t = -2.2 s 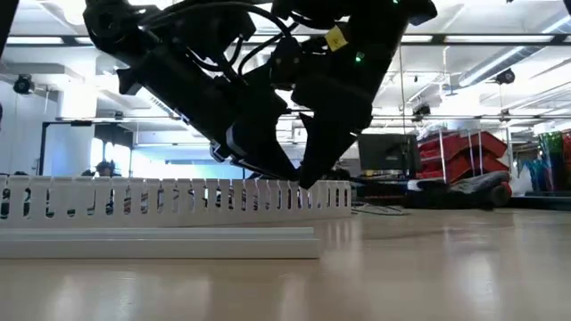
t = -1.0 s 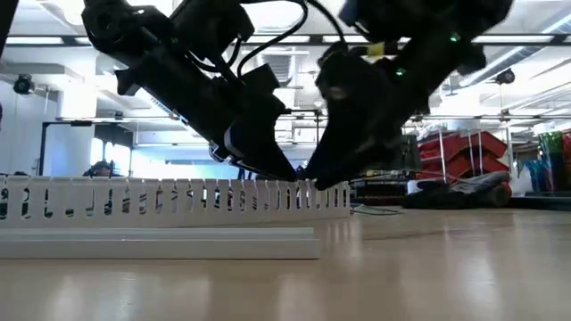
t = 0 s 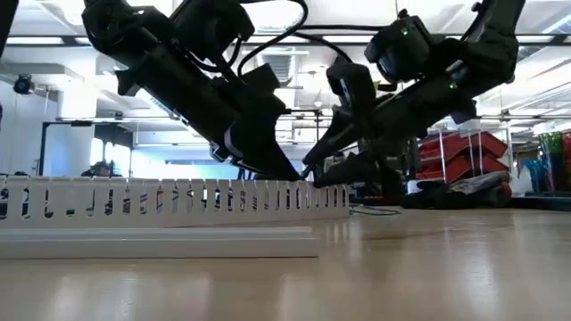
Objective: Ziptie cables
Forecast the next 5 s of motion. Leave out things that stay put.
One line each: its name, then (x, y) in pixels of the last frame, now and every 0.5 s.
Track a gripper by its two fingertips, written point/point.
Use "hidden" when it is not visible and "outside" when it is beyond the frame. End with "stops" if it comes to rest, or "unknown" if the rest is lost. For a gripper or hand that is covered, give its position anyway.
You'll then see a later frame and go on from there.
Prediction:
thin black cable: (366, 147) (366, 147) (366, 149) (387, 185) (382, 184) (379, 177) (379, 219) (388, 216) (392, 201) (379, 171) (379, 174)
right gripper: (303, 161)/(315, 186) (303, 161)/(305, 177) (302, 159)/(307, 175) (304, 165)/(307, 173) (309, 173)/(314, 178) (314, 175)/(319, 179) (313, 185)/(318, 189) (313, 183)/(319, 187) (306, 186)/(316, 192) (318, 185)/(324, 189) (316, 190)/(321, 194)

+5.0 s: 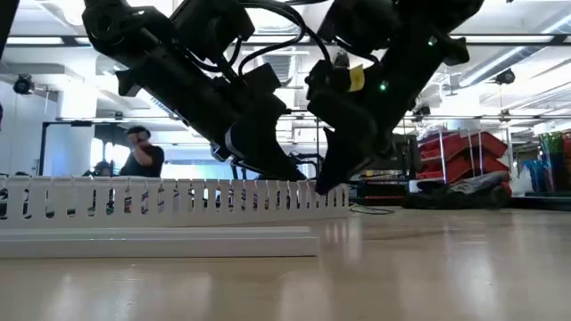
thin black cable: (379, 174) (379, 182) (364, 198) (357, 192) (356, 164) (348, 156) (348, 156) (352, 157) (375, 161) (379, 136) (309, 215)
right gripper: (316, 190)/(321, 194) (317, 190)/(322, 194) (313, 201)/(319, 205) (310, 203)/(315, 207) (312, 189)/(321, 193) (314, 172)/(331, 182) (307, 162)/(323, 181) (304, 167)/(315, 177) (305, 167)/(311, 172) (308, 152)/(315, 158) (300, 176)/(309, 183)

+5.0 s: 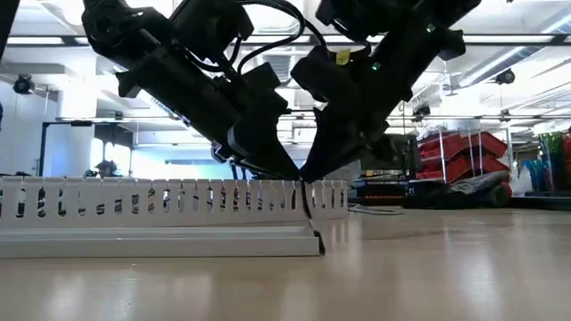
thin black cable: (309, 215) (317, 216) (335, 175) (343, 160) (344, 159) (365, 163) (385, 160) (349, 214) (346, 194) (356, 164) (370, 176)
right gripper: (300, 176)/(309, 183) (300, 176)/(314, 188) (299, 174)/(312, 185) (300, 162)/(316, 175) (303, 166)/(316, 176) (305, 168)/(314, 174) (309, 165)/(315, 170) (307, 182)/(314, 187) (304, 178)/(314, 184) (302, 171)/(314, 177) (305, 176)/(313, 181)

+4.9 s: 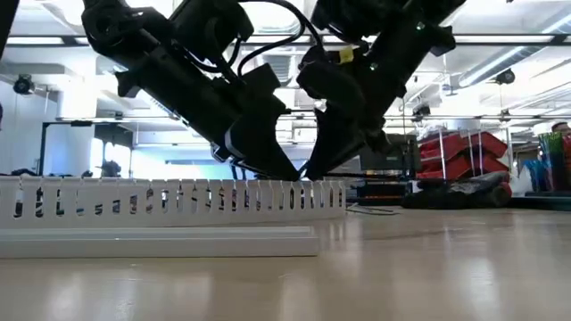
thin black cable: (370, 177) (370, 176) (370, 177) (345, 210) (357, 204) (360, 194) (377, 198) (375, 210) (366, 214) stops
right gripper: (305, 176)/(313, 181) (303, 177)/(310, 182) (309, 178)/(315, 183) (304, 191)/(310, 195) (301, 187)/(306, 191) (300, 186)/(305, 189) (300, 188)/(306, 191) (304, 193)/(311, 198) (308, 198)/(315, 203) (311, 200)/(318, 206) (314, 203)/(321, 208)

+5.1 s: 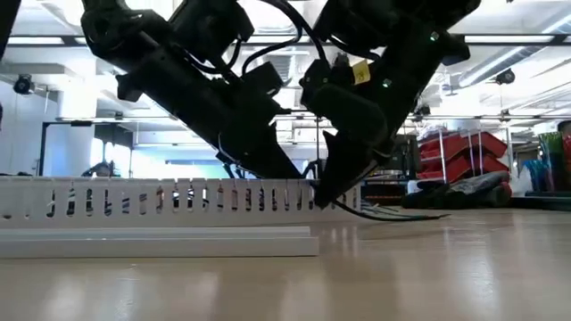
white duct cover strip: (158, 243) (158, 243) (158, 243) (158, 243) (158, 243) (158, 243) (159, 242) (163, 241) (166, 239) stops
thin black cable: (368, 217) (375, 214) (394, 212) (397, 206) (381, 195) (390, 212) (398, 219) (394, 219) (390, 219) (381, 219) (361, 216)
left gripper: (304, 183)/(300, 183) (314, 175)/(310, 178) (313, 183)/(308, 183) (310, 182)/(304, 183) (305, 163)/(299, 167) (286, 98)/(272, 112) (264, 83)/(216, 116) (261, 133)/(228, 151) (258, 184)/(240, 186) (258, 229)/(251, 218) (265, 251)/(256, 237)
right gripper: (315, 203)/(321, 209) (317, 204)/(323, 209) (324, 210)/(331, 214) (344, 210)/(352, 215) (358, 173)/(370, 178) (335, 70)/(353, 78) (305, 40)/(376, 58) (309, 50)/(356, 69) (313, 60)/(336, 80) (317, 69)/(321, 90) (321, 76)/(325, 95)

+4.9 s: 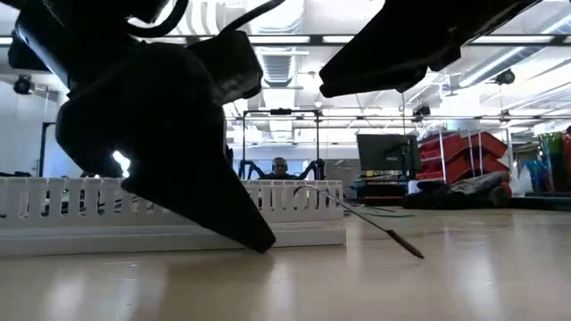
white duct cover strip: (170, 238) (170, 238) (147, 268) (125, 299) (120, 305) (120, 305) (153, 296) (189, 257) (177, 242) (169, 218) (161, 194)
thin black cable: (361, 216) (361, 216) (361, 215) (360, 214) (360, 214) (360, 214) (360, 214) (362, 214) (358, 210) (353, 196) (348, 183)
left gripper: (268, 251)/(257, 236) (255, 251)/(250, 241) (241, 157)/(213, 156) (226, 63)/(177, 72) (165, 109)/(180, 77) (41, 210)/(126, 205) (62, 288)/(127, 268) (223, 248)/(231, 235) (232, 235)/(237, 225) (219, 211)/(225, 201) (205, 186)/(214, 177)
right gripper: (320, 74)/(324, 94) (324, 84)/(327, 102) (349, 60)/(349, 77) (375, 36)/(371, 52) (379, 49)/(376, 63) (375, 54)/(375, 68) (373, 56)/(375, 68) (368, 61)/(371, 71) stops

